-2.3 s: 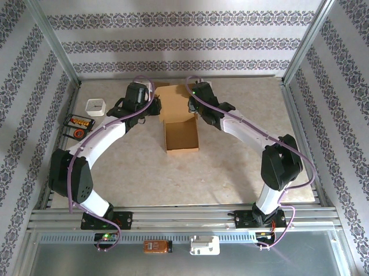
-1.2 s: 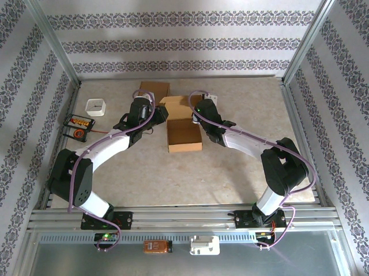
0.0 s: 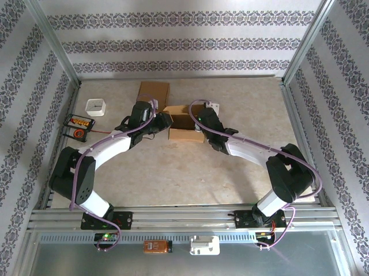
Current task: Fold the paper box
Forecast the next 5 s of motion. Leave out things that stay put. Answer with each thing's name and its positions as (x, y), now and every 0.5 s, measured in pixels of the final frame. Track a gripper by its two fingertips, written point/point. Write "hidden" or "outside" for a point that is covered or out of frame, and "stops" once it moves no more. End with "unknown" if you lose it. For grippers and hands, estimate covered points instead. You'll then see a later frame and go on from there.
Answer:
brown cardboard box: (186, 124) (185, 132) (188, 137) (188, 136) (188, 136) (188, 136) (188, 136) (189, 135) (188, 134) (188, 136) (188, 139)
robot's left gripper: (169, 121)/(172, 120) (166, 127)/(172, 124) (167, 133)/(175, 130) (158, 132)/(172, 130) (151, 113)/(169, 120) (157, 114)/(170, 122) (165, 118)/(171, 122) (168, 118)/(170, 119) (172, 115)/(173, 115) (172, 119)/(174, 119) (170, 135)/(175, 135)
robot's right gripper: (200, 117)/(203, 118) (197, 120)/(206, 122) (199, 125)/(209, 126) (199, 129)/(217, 125) (199, 114)/(216, 108) (201, 115)/(213, 109) (200, 117)/(207, 113) (204, 117)/(207, 116) (203, 114)/(205, 114) (202, 119)/(206, 119) (202, 131)/(207, 131)

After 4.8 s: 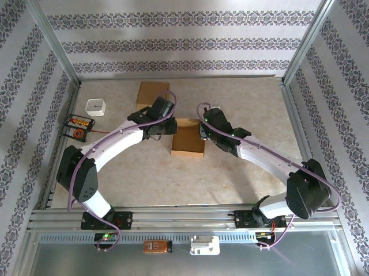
robot's left gripper: (171, 127)/(174, 127) (168, 137)/(177, 137) (166, 133)/(179, 133) (163, 106)/(175, 103) (171, 125)/(183, 121) (172, 130)/(182, 126) (166, 124)/(179, 119) (168, 119)/(180, 114) (172, 134)/(176, 132) (168, 134)/(176, 131) (168, 133)/(178, 130)
robot's right gripper: (201, 126)/(206, 126) (201, 133)/(210, 132) (201, 131)/(215, 130) (205, 109)/(217, 113) (199, 123)/(209, 128) (199, 123)/(207, 128) (198, 118)/(210, 125) (200, 115)/(212, 122) (199, 134)/(206, 137) (200, 130)/(210, 133) (199, 131)/(211, 134)

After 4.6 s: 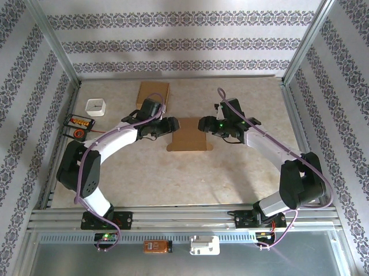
brown cardboard box: (189, 135) (189, 136) (188, 138) (188, 139) (187, 139) (189, 136) (190, 136) (190, 136) (186, 130) (181, 123) (177, 119)
robot's left gripper: (167, 130)/(178, 127) (169, 137)/(177, 135) (170, 140)/(178, 138) (166, 133)/(179, 129) (167, 135)/(180, 129) (169, 138)/(179, 129) (175, 136)/(183, 128) (181, 135)/(186, 127) (179, 129)/(184, 123) (170, 115)/(177, 111) (167, 117)/(173, 111)
robot's right gripper: (200, 126)/(211, 130) (200, 135)/(211, 138) (200, 139)/(209, 141) (204, 129)/(209, 131) (202, 134)/(204, 135) (206, 134)/(207, 135) (205, 134)/(207, 135) (206, 134)/(207, 136) (208, 128)/(213, 131) (182, 143)/(196, 124) (174, 140)/(180, 121)

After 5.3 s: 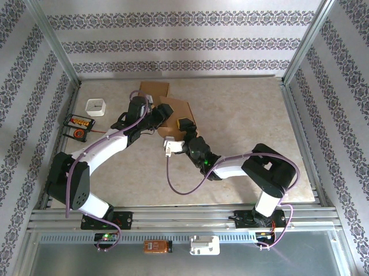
brown cardboard box: (176, 119) (175, 118) (180, 125) (185, 136) (187, 149) (187, 151) (186, 151) (187, 151) (187, 151) (186, 149) (184, 148)
robot's left gripper: (166, 117)/(172, 111) (165, 116)/(171, 110) (150, 110)/(163, 105) (143, 112)/(159, 127) (147, 130)/(158, 153) (147, 131)/(157, 154) (144, 129)/(161, 139) (153, 135)/(170, 143) (159, 140)/(172, 145) (164, 143)/(169, 144) (157, 143)/(164, 145)
robot's right gripper: (174, 136)/(179, 120) (174, 129)/(179, 120) (182, 135)/(185, 125) (187, 142)/(186, 131) (186, 151)/(184, 141) (181, 147)/(180, 131) (195, 130)/(206, 122) (204, 136)/(213, 134) (206, 138)/(211, 136) (205, 139)/(207, 138) (204, 138)/(206, 138)

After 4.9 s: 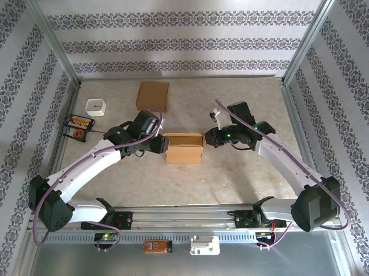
robot's left gripper: (159, 142)/(166, 144) (152, 138)/(165, 142) (159, 132)/(165, 136) (159, 132)/(164, 135) (164, 134)/(164, 134) (165, 135)/(165, 135) (165, 135)/(165, 135) (166, 133)/(167, 133) (166, 133)/(166, 133) (165, 135)/(165, 135) (162, 140)/(167, 139)

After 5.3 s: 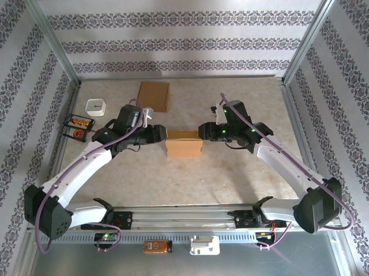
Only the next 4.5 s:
brown cardboard box: (184, 143) (184, 143) (184, 143) (184, 143) (184, 143) (184, 143) (184, 143) (184, 143) (186, 159) (187, 160)
robot's left gripper: (157, 135)/(166, 134) (163, 131)/(168, 130) (165, 132)/(168, 132) (161, 139)/(168, 137) (161, 135)/(166, 133) (164, 138)/(166, 138) (159, 137)/(167, 135) (165, 141)/(167, 140) (161, 161)/(167, 160) (161, 166)/(176, 165)
robot's right gripper: (198, 132)/(205, 133) (199, 129)/(204, 129) (200, 132)/(203, 132) (199, 136)/(204, 136) (200, 131)/(205, 131) (202, 138)/(205, 138) (199, 130)/(206, 130) (199, 137)/(204, 136) (206, 166)/(214, 166) (200, 165)/(213, 168)

